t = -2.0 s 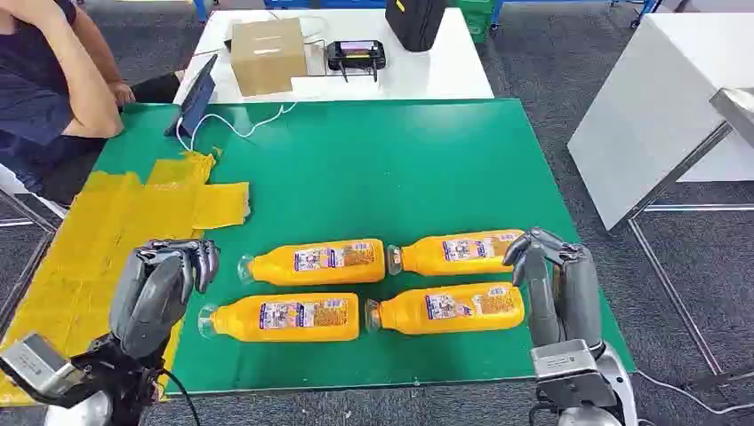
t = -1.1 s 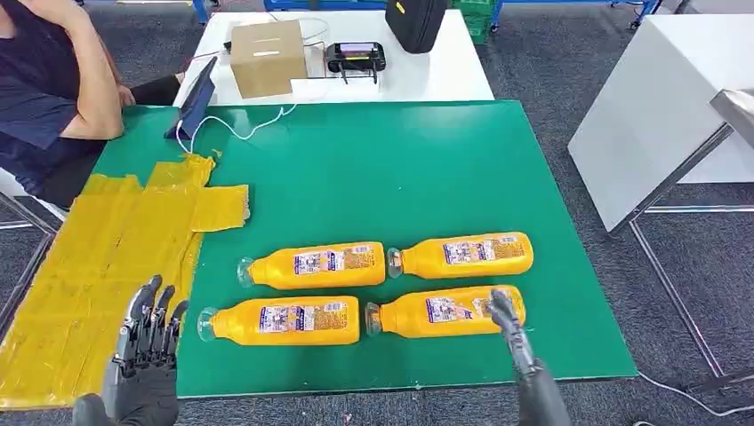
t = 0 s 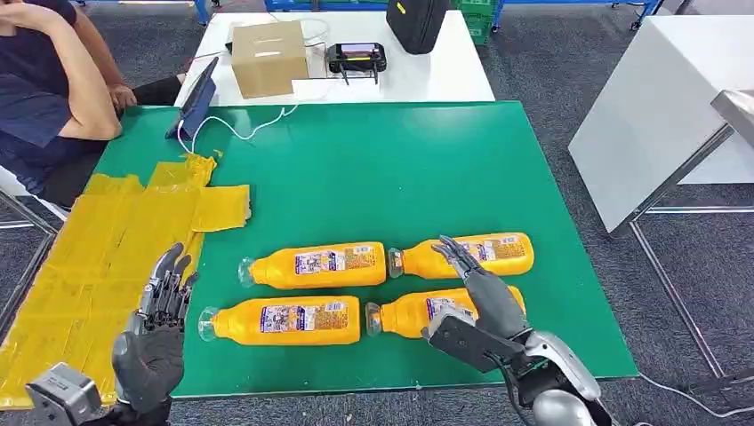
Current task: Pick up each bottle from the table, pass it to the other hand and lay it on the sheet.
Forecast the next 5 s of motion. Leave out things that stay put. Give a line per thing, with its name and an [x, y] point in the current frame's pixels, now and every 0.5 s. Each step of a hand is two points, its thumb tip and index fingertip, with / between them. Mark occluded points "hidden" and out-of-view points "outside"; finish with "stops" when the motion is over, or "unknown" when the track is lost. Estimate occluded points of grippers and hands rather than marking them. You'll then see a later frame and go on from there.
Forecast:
orange bottle: [284, 321] [284, 321] [284, 321] [284, 321] [285, 320] [285, 320] [284, 323] [283, 325] [276, 321] [265, 314] [253, 312]
left robot hand: [123, 338]/[179, 245] [120, 321]/[179, 225] [117, 306]/[181, 207] [114, 293]/[183, 189] [109, 278]/[184, 172] [106, 268]/[184, 163] [107, 262]/[186, 157] [108, 256]/[188, 152] [110, 251]/[192, 147] [114, 248]/[197, 144] [114, 251]/[199, 144]
right robot hand: [424, 333]/[434, 245] [374, 305]/[375, 248] [340, 307]/[334, 261] [316, 329]/[305, 280] [315, 343]/[299, 293] [328, 342]/[312, 293] [333, 337]/[323, 291] [339, 332]/[333, 289] [340, 328]/[336, 285] [337, 325]/[334, 279] [315, 327]/[308, 284]
human hand on the left: [6, 19]/[0, 9] [6, 21]/[0, 11] [6, 20]/[0, 10] [6, 19]/[0, 8] [5, 21]/[0, 8] [39, 39]/[39, 30] [98, 64]/[104, 63] [157, 89]/[170, 97] [180, 99]/[195, 110] stops

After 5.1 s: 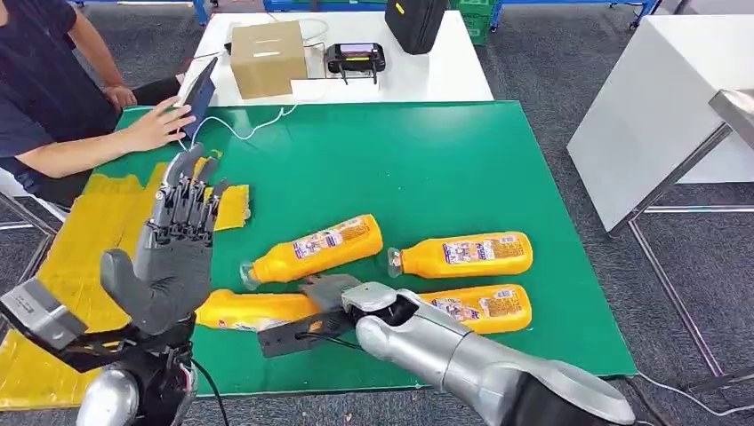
orange bottle: [251, 313] [243, 326] [238, 337] [244, 355] [244, 346] [251, 289] [270, 238] [278, 259] [278, 290] [245, 293] [213, 296]
left robot hand: [113, 252]/[199, 145] [106, 249]/[191, 144] [106, 246]/[188, 140] [97, 228]/[182, 125] [86, 223]/[164, 119] [51, 261]/[72, 189] [10, 311]/[28, 226] [70, 327]/[94, 211] [179, 342]/[166, 227] [195, 361]/[183, 235] [211, 379]/[199, 243]
right robot hand: [309, 328]/[299, 287] [305, 357]/[284, 294] [300, 359]/[275, 307] [303, 366]/[277, 319] [302, 362]/[281, 314] [290, 334]/[292, 275] [292, 317]/[316, 239] [305, 341]/[324, 253] [311, 367]/[320, 277] [292, 377]/[294, 282] [274, 386]/[267, 287]
human hand on the left: [177, 98]/[191, 108] [179, 98]/[192, 107] [179, 99]/[191, 107] [174, 101]/[185, 107] [170, 105]/[183, 109] [167, 103]/[181, 107] [165, 101]/[180, 105] [142, 60]/[155, 66] [73, 0]/[87, 0] [66, 1]/[80, 0] [58, 2]/[72, 0]

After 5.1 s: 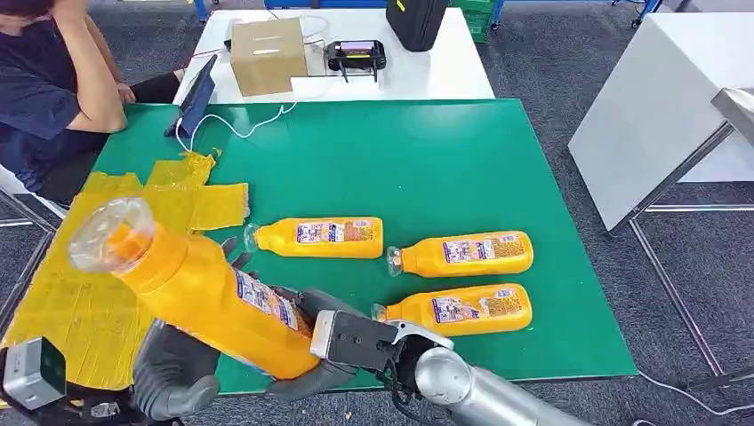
orange bottle: [206, 297] [199, 299] [200, 303] [203, 285] [152, 301] [144, 325] [175, 329] stops
left robot hand: [214, 382]/[203, 245] [222, 355]/[204, 251] [230, 346]/[208, 257] [225, 322]/[204, 245] [177, 329]/[175, 265] [170, 350]/[191, 291] [197, 357]/[230, 298] [223, 340]/[230, 277] [220, 327]/[223, 256] [205, 321]/[217, 248] [198, 314]/[214, 242]
right robot hand: [270, 388]/[262, 288] [262, 389]/[249, 286] [262, 389]/[244, 284] [316, 389]/[314, 281] [419, 402]/[434, 293] [480, 394]/[486, 296] [506, 365]/[497, 284] [512, 351]/[517, 283] [500, 354]/[513, 290] [492, 353]/[500, 290] [489, 346]/[489, 286]

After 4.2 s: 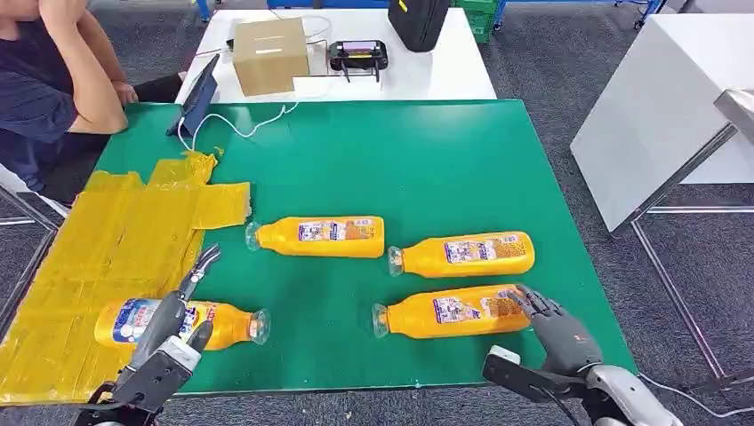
orange bottle: [176, 325] [176, 325] [176, 325] [167, 326] [153, 329] [77, 262] [63, 171] [147, 134] stops
orange bottle: [456, 312] [454, 311] [452, 310] [445, 308] [435, 307] [399, 296] [343, 294] [299, 312] [282, 329] [264, 346] [243, 346]
left robot hand: [209, 325]/[219, 252] [202, 318]/[216, 246] [196, 311]/[213, 240] [192, 310]/[215, 239] [189, 312]/[219, 241] [216, 340]/[234, 252] [251, 371]/[243, 272] [260, 382]/[233, 288] [254, 388]/[227, 293] [249, 395]/[221, 298] [243, 385]/[220, 299]
right robot hand: [495, 357]/[507, 293] [491, 350]/[496, 289] [487, 344]/[485, 284] [478, 348]/[476, 291] [465, 358]/[468, 304] [434, 360]/[441, 297] [390, 361]/[393, 286] [357, 373]/[349, 295] [341, 385]/[329, 308] [325, 398]/[308, 322] [340, 406]/[324, 328]
human hand on the left: [45, 5]/[68, 0] [44, 5]/[69, 0] [43, 5]/[70, 0] [69, 93]/[82, 93] [114, 240]/[101, 249] outside outside [152, 151]/[168, 163] [157, 124]/[171, 132] [161, 96]/[175, 102] [159, 83]/[175, 88]

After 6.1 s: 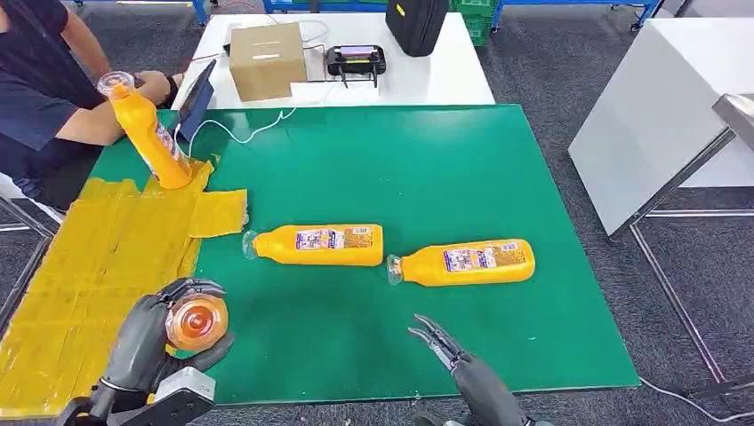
orange bottle: [194, 321] [189, 319] [184, 317] [180, 319] [178, 337] [175, 346] [177, 338] [176, 346] [139, 328] [2, 253] [62, 152]
orange bottle: [464, 264] [464, 264] [464, 264] [464, 264] [464, 264] [464, 264] [464, 264] [464, 266] [458, 263] [429, 237] [388, 223]
left robot hand: [231, 337]/[224, 293] [228, 340]/[231, 289] [226, 344]/[237, 285] [217, 337]/[237, 271] [180, 285]/[207, 219] [128, 253]/[179, 188] [89, 243]/[159, 172] [76, 234]/[154, 157] [83, 235]/[160, 159] [99, 285]/[168, 205] [181, 306]/[196, 202]
right robot hand: [418, 418]/[410, 331] [445, 383]/[448, 300] [472, 348]/[486, 269] [500, 314]/[521, 242] [530, 283]/[546, 225] [528, 272]/[537, 220] [497, 279]/[500, 230] [483, 289]/[470, 241] [476, 292]/[468, 244] [439, 285]/[456, 231] [397, 278]/[418, 215]
human hand on the left: [147, 77]/[167, 85] [153, 79]/[171, 86] [158, 81]/[175, 86] [163, 82]/[178, 87] [163, 82]/[178, 87] [163, 82]/[178, 87] [154, 111]/[167, 122] [114, 273]/[105, 300] [118, 304]/[100, 332] outside [99, 159]/[121, 172]

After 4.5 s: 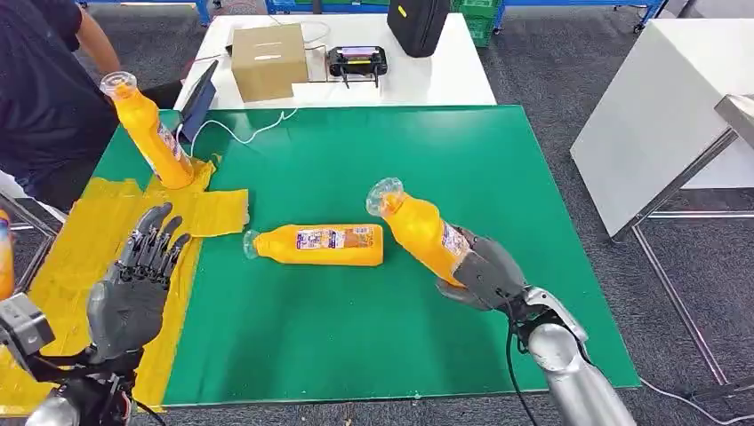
orange bottle: [2, 253] [62, 152] [102, 134] [108, 134] stops
orange bottle: [429, 237] [388, 223] [338, 225] [286, 275] [264, 303] [261, 308] [259, 311] [245, 309] [210, 297] [149, 293] [123, 308]
left robot hand: [99, 285]/[168, 205] [181, 306]/[196, 202] [232, 320]/[213, 193] [230, 322]/[216, 190] [228, 321]/[213, 216] [228, 323]/[208, 265] [229, 322]/[209, 286] [227, 317]/[207, 284] [218, 309]/[190, 284] [185, 307]/[169, 280] [169, 331]/[185, 288]
right robot hand: [439, 285]/[456, 231] [397, 278]/[418, 215] [356, 281]/[368, 213] [326, 316]/[311, 248] [314, 334]/[287, 268] [312, 338]/[283, 271] [310, 344]/[279, 273] [327, 357]/[300, 278] [373, 371]/[362, 284] [431, 391]/[422, 298] [474, 405]/[465, 304]
human hand on the left: outside [99, 159]/[121, 172] [117, 166]/[135, 178] [89, 133]/[109, 148] [132, 106]/[149, 121] [172, 101]/[188, 116] [172, 99]/[189, 116] [169, 99]/[187, 117] [164, 104]/[183, 121] [160, 112]/[175, 127] [155, 116]/[168, 131]

